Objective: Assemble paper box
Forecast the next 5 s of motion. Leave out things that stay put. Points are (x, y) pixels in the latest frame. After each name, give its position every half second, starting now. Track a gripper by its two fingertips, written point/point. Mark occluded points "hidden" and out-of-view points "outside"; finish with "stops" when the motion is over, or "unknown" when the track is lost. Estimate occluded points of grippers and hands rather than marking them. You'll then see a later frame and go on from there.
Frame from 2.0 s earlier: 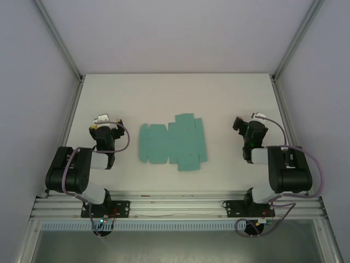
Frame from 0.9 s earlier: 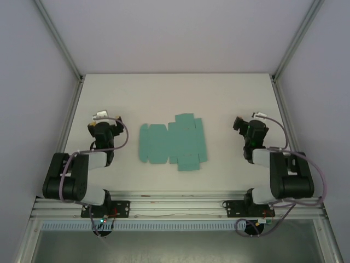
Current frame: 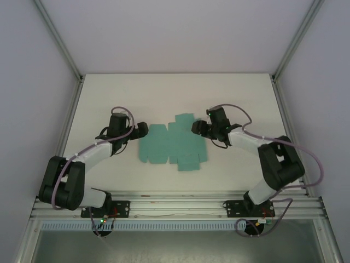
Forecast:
teal paper box: (173, 142) (174, 141) (175, 132) (175, 123) (175, 115) (173, 116) (178, 130) (182, 144) (179, 145) (177, 146) (176, 147)
robot's left gripper: (129, 129)/(146, 126) (140, 134)/(153, 132) (151, 132)/(155, 132) (153, 121)/(153, 121) (150, 112)/(150, 112) (149, 112)/(149, 112) (129, 122)/(145, 119) (135, 122)/(150, 119) (155, 109)/(167, 106) (167, 115)/(175, 113) (173, 115)/(177, 113)
robot's right gripper: (191, 128)/(199, 128) (193, 132)/(200, 133) (192, 131)/(199, 131) (197, 119)/(209, 118) (202, 118)/(207, 116) (203, 121)/(203, 121) (202, 130)/(202, 130) (196, 127)/(196, 127) (184, 121)/(184, 121) stops

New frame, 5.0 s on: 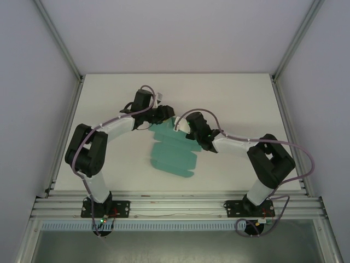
teal paper box: (176, 147) (174, 144) (176, 135) (177, 134) (176, 136) (176, 135) (177, 135) (180, 138) (183, 137) (185, 135) (186, 136)
robot's left gripper: (173, 116)/(177, 114) (174, 113)/(177, 111) (134, 122)/(151, 117) (137, 126)/(152, 122) (153, 125)/(165, 126) (163, 124)/(166, 124) (165, 124)/(165, 124) (148, 122)/(163, 123) (124, 113)/(142, 109) (141, 115)/(156, 113) (155, 124)/(167, 126)
robot's right gripper: (186, 122)/(186, 122) (187, 119)/(187, 119) (192, 114)/(192, 114) (192, 117)/(192, 117) (191, 119)/(191, 119) (191, 120)/(191, 120) (191, 120)/(191, 120) (192, 115)/(192, 115) (186, 112)/(186, 112) stops

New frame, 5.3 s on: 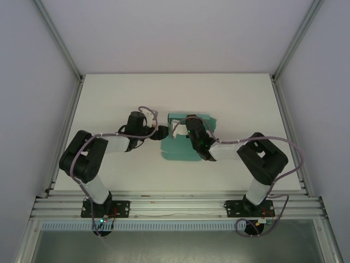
teal paper box: (186, 136) (185, 138) (185, 139) (183, 141) (180, 144) (183, 146) (184, 147) (184, 147) (181, 141) (178, 136) (177, 133)
robot's left gripper: (158, 125)/(170, 129) (164, 122)/(173, 126) (171, 122)/(175, 124) (172, 121)/(173, 121) (176, 123)/(177, 124) (181, 125)/(181, 126) (179, 125)/(181, 126) (176, 125)/(178, 127) (175, 124)/(176, 124) (166, 118)/(167, 118) (169, 120)/(169, 120)
robot's right gripper: (186, 115)/(186, 115) (186, 118)/(186, 118) (187, 119)/(187, 119) (187, 127)/(188, 120) (194, 117)/(208, 104) (180, 116)/(192, 105) (179, 121)/(189, 112) (176, 123)/(186, 115) (182, 123)/(194, 115) (197, 126)/(207, 118) (195, 124)/(196, 124)

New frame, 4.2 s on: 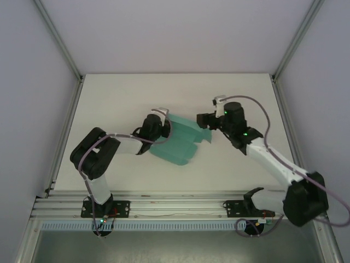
teal paper box: (179, 138) (178, 135) (176, 132) (176, 131) (175, 130) (172, 129) (170, 132) (171, 133) (171, 135) (172, 137) (178, 145)
robot's left gripper: (170, 120)/(171, 121) (169, 120)/(170, 121) (168, 116)/(169, 116) (169, 113)/(170, 113) (165, 116)/(170, 117) (161, 121)/(171, 123) (165, 116)/(172, 118) (170, 115)/(174, 117) (172, 118)/(176, 120) (174, 116)/(175, 117) (178, 125)/(178, 125)
robot's right gripper: (196, 117)/(210, 109) (195, 126)/(201, 122) (195, 122)/(196, 122) (198, 120)/(198, 120) (195, 123)/(195, 123) (193, 125)/(193, 125) (190, 127)/(190, 127) (190, 128)/(190, 128) (190, 130)/(191, 130) (193, 131)/(193, 131) (199, 129)/(213, 119)

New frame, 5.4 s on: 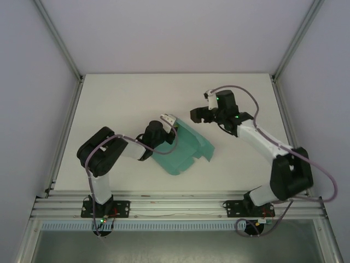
teal paper box: (181, 147) (182, 147) (185, 149) (183, 149) (182, 145) (179, 142) (178, 136) (179, 132) (179, 128) stops
robot's left gripper: (178, 125)/(179, 125) (178, 124)/(178, 124) (178, 126)/(178, 126) (176, 128)/(178, 129) (173, 125)/(174, 126) (167, 123)/(168, 123) (167, 122)/(168, 123) (166, 121)/(167, 121) (164, 115)/(165, 115) stops
robot's right gripper: (190, 114)/(202, 107) (175, 120)/(185, 111) (178, 125)/(187, 116) (176, 131)/(184, 122) (185, 124)/(198, 115) (201, 123)/(218, 115) (191, 124)/(207, 116) (193, 117)/(212, 111) (208, 125)/(227, 124) (194, 119)/(210, 117) (186, 122)/(201, 119)

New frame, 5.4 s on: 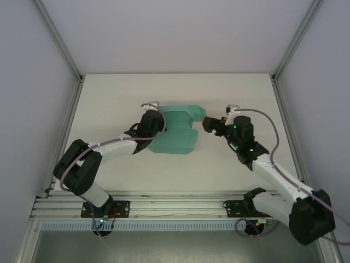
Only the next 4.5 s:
teal paper box: (176, 129) (175, 132) (172, 135) (172, 133) (179, 128) (185, 124) (185, 123) (185, 125) (172, 142) (167, 150)
robot's left gripper: (162, 115)/(163, 115) (162, 117)/(164, 117) (164, 118)/(165, 118) (163, 117)/(164, 117) (163, 117)/(164, 117) (170, 115)/(171, 115) (170, 116)/(171, 116) (169, 115)/(170, 115) (170, 125)/(171, 125) (171, 136)/(172, 137)
robot's right gripper: (203, 119)/(219, 114) (210, 117)/(216, 112) (198, 128)/(200, 122) (185, 126)/(189, 119) (186, 112)/(189, 111) (196, 107)/(196, 107) (194, 108)/(198, 107) (187, 108)/(206, 100) (210, 114)/(230, 114) (215, 121)/(235, 122)

